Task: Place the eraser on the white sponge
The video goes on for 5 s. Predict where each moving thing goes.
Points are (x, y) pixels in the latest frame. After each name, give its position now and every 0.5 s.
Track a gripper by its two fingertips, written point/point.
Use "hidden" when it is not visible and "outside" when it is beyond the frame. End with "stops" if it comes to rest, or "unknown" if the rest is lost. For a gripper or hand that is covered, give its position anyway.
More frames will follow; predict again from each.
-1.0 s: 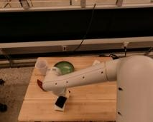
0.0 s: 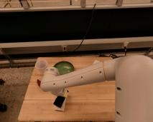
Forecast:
black eraser: (59, 102) (59, 101) (58, 101) (58, 102) (57, 102) (55, 102) (56, 103) stops
robot's right gripper: (62, 97)/(61, 97) (62, 97)/(61, 96) (61, 96)/(60, 96) (61, 97)/(59, 96) (63, 97)/(56, 96) (66, 98)/(52, 96) (62, 98)/(56, 97) (60, 98)/(59, 97) (63, 98)/(56, 97) (63, 99)/(55, 98) (67, 99)/(50, 97)

